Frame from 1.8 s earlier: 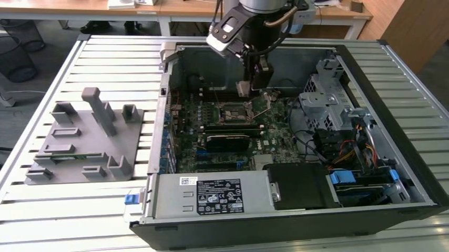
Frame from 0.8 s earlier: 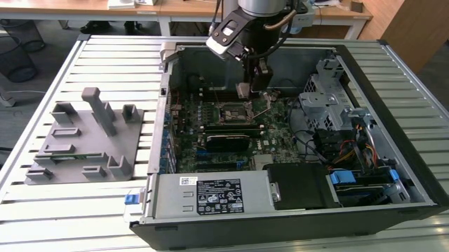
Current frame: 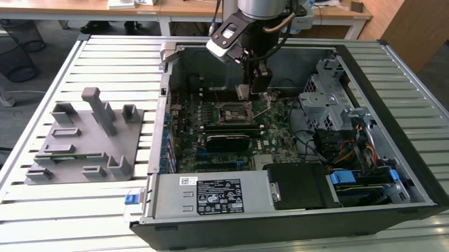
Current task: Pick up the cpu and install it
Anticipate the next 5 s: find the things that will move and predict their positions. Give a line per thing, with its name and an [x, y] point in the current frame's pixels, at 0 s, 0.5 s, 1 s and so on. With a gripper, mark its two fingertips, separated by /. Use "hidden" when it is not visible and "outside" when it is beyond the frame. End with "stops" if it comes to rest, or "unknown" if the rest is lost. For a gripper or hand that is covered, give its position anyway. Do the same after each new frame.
gripper: [252, 102]/[247, 89] [252, 103]/[247, 90] [251, 104]/[247, 91] [251, 106]/[247, 92] [251, 107]/[246, 93] [251, 108]/[246, 94] stops

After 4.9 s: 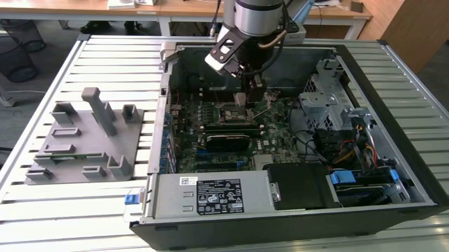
square silver CPU: [244, 99] [243, 98] [243, 98] [242, 99] [242, 100] [241, 100] [240, 102] [239, 103] [238, 104] stops
gripper: [248, 110]/[244, 97] [247, 108]/[244, 95] [247, 109]/[243, 96] [246, 111]/[243, 98] [246, 112]/[243, 99] [245, 111]/[242, 99] [244, 113]/[241, 100] [242, 114]/[239, 101] [241, 114]/[238, 102] stops

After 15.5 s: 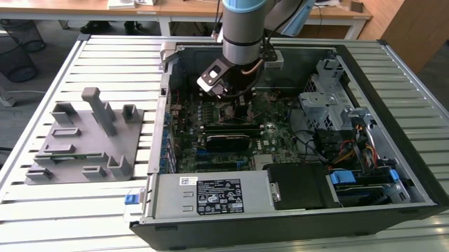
gripper: [237, 123]/[234, 110] [237, 123]/[234, 110] [237, 123]/[234, 109] [237, 123]/[234, 109] [237, 122]/[234, 108] [237, 119]/[235, 109] [236, 116]/[235, 111] [236, 113]/[236, 113] stops

